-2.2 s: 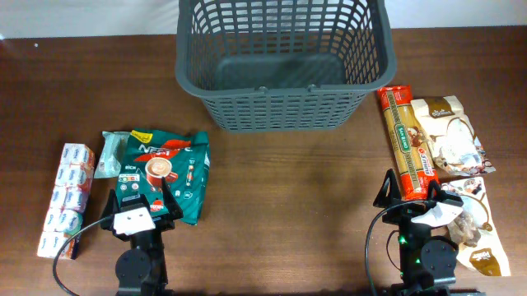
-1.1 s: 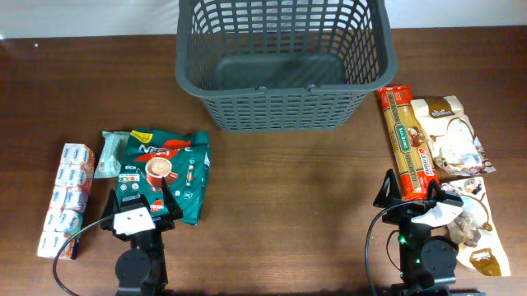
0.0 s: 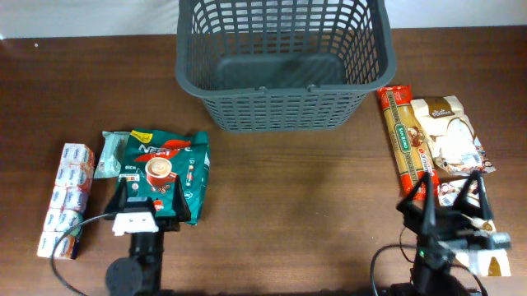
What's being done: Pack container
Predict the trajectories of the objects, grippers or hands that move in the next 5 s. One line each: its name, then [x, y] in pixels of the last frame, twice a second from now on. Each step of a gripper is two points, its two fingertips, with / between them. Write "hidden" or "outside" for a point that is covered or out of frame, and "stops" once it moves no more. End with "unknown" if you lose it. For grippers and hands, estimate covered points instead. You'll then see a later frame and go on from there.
robot's left gripper: [130, 180]/[176, 177] [118, 161]/[176, 171] [137, 121]/[193, 142] [135, 105]/[192, 126] [114, 128]/[175, 146] [81, 146]/[146, 156] [84, 146]/[149, 157] [136, 168]/[180, 170] [149, 159]/[191, 161] [182, 154]/[222, 161] [179, 177]/[217, 183]
robot's right gripper: [423, 170]/[468, 169] [431, 197]/[488, 178] [430, 182]/[488, 164] [433, 162]/[493, 144] [443, 166]/[508, 174] [496, 145]/outside [510, 150]/outside [507, 149]/outside [504, 148]/outside stops

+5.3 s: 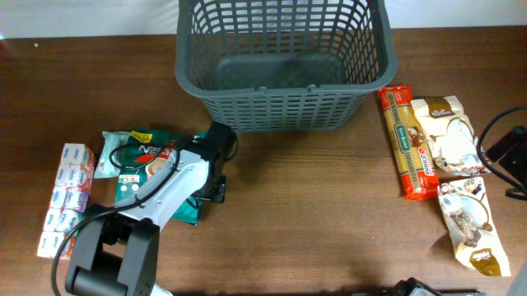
green Nescafe coffee bag: [163, 175] [161, 176] [159, 177] [156, 169] [103, 126] [129, 40] [225, 17] [283, 36] [257, 32] [259, 77] [262, 89]
robot's left gripper: [171, 189]/[209, 195] [167, 183]/[204, 188] [179, 181]/[180, 181] [175, 190]/[176, 190] [122, 166]/[123, 165] [124, 52]/[126, 51] [244, 1]/[245, 2] [272, 59]/[272, 60] [240, 58]/[240, 59] [206, 24]/[239, 61] outside
robot's right gripper: [501, 146]/outside [499, 146]/outside [499, 146]/outside [499, 147]/outside [497, 145]/outside [496, 143]/outside [489, 154]/outside [488, 159]/outside [485, 163]/[525, 199] [482, 168]/[524, 203] [483, 168]/[525, 204]

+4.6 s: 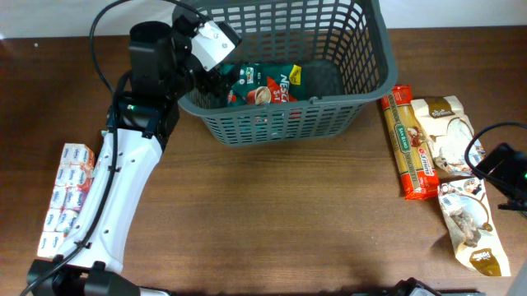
Kleenex tissue multipack: [66, 201] hidden [66, 201] [66, 201] [66, 201] [67, 195] [71, 167] [76, 140] hidden [262, 31] [259, 45]
small mint-green packet: [113, 154] [113, 154] [113, 154] [113, 154] [113, 154] [114, 153] [119, 151] [124, 148] stops
robot's left gripper: [206, 23]/[239, 60] outside [66, 123]/[106, 123] [43, 138]/[76, 137] [65, 158]/[95, 168] [44, 177]/[85, 183] [73, 192]/[96, 194] [77, 136]/[86, 138] outside [262, 10]/[267, 19] [254, 25]/[261, 45]

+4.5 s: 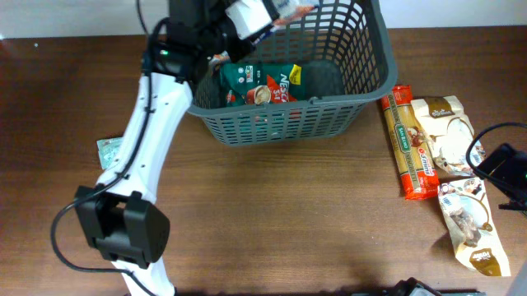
Kleenex tissue multipack: [262, 31] [259, 45] [257, 59] [254, 72] stops
small mint-green packet: [123, 149] [123, 149] [123, 149] [123, 149] [123, 149] [123, 149] [123, 149] [123, 149] [123, 149] [120, 147] [70, 43]
robot's left gripper: [262, 10]/[267, 19] [254, 25]/[261, 45] outside/[261, 37] outside [92, 96]/[112, 57] [128, 126]/[126, 97] [136, 150]/[134, 125] [124, 150]/[124, 124] [130, 158]/[132, 139] [129, 144]/[129, 143] [74, 34]/[74, 32]

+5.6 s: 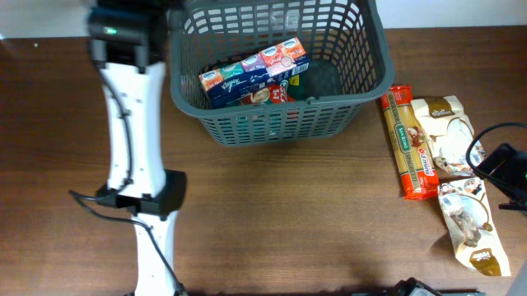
small mint-green packet: hidden hidden [293, 104] [313, 108] stops
robot's left gripper: outside [270, 43]/[271, 45] [257, 51]/[272, 81] [225, 28]/[261, 56] [111, 41]/[155, 28] [109, 58]/[152, 44] [109, 61]/[153, 47] stops
robot's right gripper: [484, 168]/[525, 204] [484, 168]/[525, 204] [484, 168]/[525, 203] [484, 168]/[525, 203] [484, 168]/[525, 203] [500, 150]/outside [459, 148]/[494, 157] [472, 150]/[516, 150] [463, 140]/[505, 140] [450, 143]/[487, 139] [441, 151]/[474, 148]

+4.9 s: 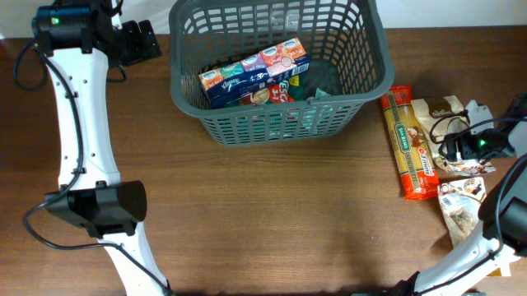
beige and brown snack pouch: [452, 136] [452, 136] [451, 134] [453, 125] [464, 75] [420, 14] [312, 27] [303, 84] [305, 89] stops
robot's right gripper: [441, 151]/[475, 148] [441, 150]/[474, 146] [447, 147]/[469, 145] [456, 143]/[456, 143] [478, 88]/[478, 88] outside [313, 18]/[313, 18] [319, 77]/[352, 58] [421, 28]/[481, 19] outside [483, 171]/outside

